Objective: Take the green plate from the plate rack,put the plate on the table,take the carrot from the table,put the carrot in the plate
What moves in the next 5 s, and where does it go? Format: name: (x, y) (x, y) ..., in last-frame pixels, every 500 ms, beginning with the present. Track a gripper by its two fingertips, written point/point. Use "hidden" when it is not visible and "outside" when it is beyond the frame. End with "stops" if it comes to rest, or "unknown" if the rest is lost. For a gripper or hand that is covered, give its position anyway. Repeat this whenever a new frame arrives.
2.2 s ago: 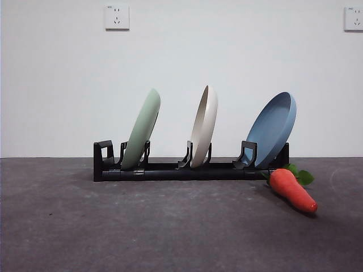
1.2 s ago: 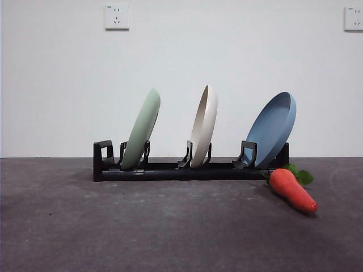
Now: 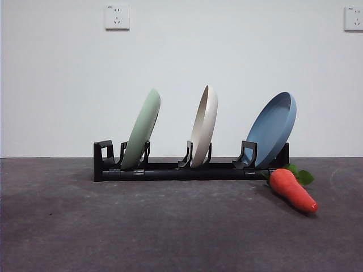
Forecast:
green plate: (141, 129) (141, 129) (141, 129) (141, 129) (142, 127) (146, 108) (143, 61) (157, 52) (155, 168) (155, 195) (157, 198)
left gripper: outside outside (102, 54)/(138, 35) (136, 95)/(163, 91) (149, 105)/(161, 104) (158, 87)/(161, 88) (157, 35)/(160, 35) (176, 32)/(180, 33) (170, 175)/(174, 178) (173, 141)/(187, 146) (179, 70)/(205, 77)

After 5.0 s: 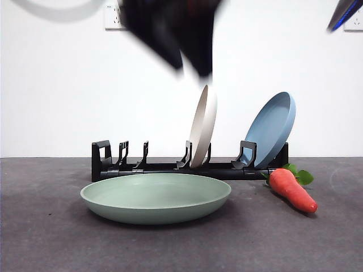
orange carrot with green leaves: (292, 189) (292, 189) (296, 190) (283, 170) (208, 165) (170, 175) (162, 185) stops
right gripper: (330, 31)/(362, 37) (274, 160)/(328, 167) (271, 194)/(307, 190) (262, 173)/(287, 167) (188, 165)/(215, 161) (149, 176)/(186, 175) (140, 183)/(193, 187) outside outside outside outside

